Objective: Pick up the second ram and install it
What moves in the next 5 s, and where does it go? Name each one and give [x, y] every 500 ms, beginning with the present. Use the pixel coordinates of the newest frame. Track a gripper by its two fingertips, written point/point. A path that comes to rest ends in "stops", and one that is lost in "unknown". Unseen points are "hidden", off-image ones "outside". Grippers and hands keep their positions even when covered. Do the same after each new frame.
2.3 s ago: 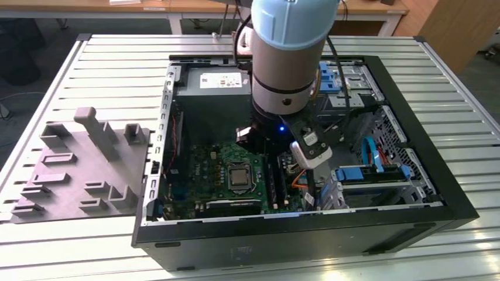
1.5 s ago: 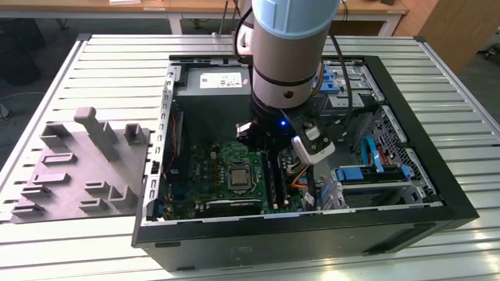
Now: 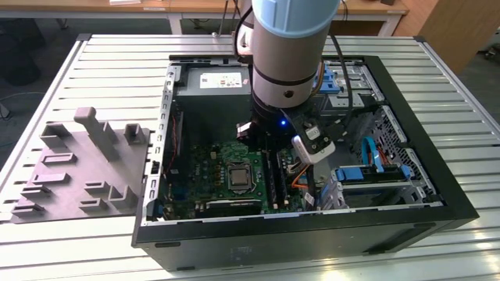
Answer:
gripper: [274, 160]/[273, 160] [274, 160]/[273, 160] [273, 159]/[273, 159] [273, 157]/[273, 157] [272, 154]/[272, 154] [272, 150]/[271, 150] stops

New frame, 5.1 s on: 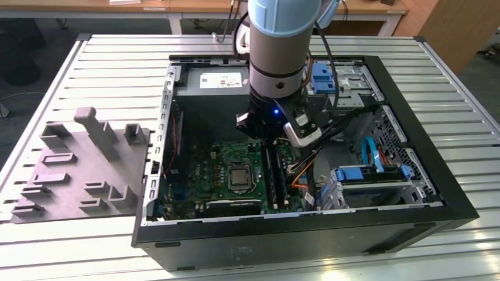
gripper: [270, 149]/[269, 149] [270, 149]/[269, 149] [270, 149]/[269, 149] [270, 150]/[269, 150] [270, 148]/[270, 148] [270, 145]/[270, 145] [270, 146]/[270, 146] [271, 152]/[271, 152] [273, 158]/[272, 158] [274, 164]/[273, 164] [274, 169]/[274, 170]

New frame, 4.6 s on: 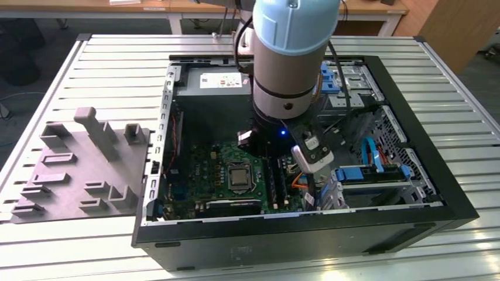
gripper: [274, 166]/[273, 166] [275, 170]/[274, 170] [275, 174]/[275, 174] [276, 176]/[275, 176] [276, 178]/[275, 178] [276, 179]/[276, 179] [276, 182]/[276, 182] [276, 184]/[276, 184] [277, 185]/[276, 185] [277, 188]/[277, 188] [277, 189]/[277, 189]

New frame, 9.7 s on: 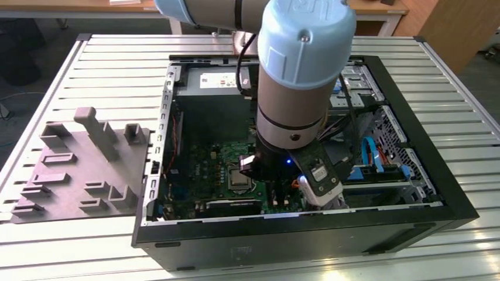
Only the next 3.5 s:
gripper: [278, 189]/[277, 189] [278, 186]/[278, 186] [278, 185]/[278, 185] [277, 181]/[277, 181] [276, 174]/[276, 174] [275, 168]/[275, 168] [275, 166]/[274, 166] [275, 164]/[275, 164]

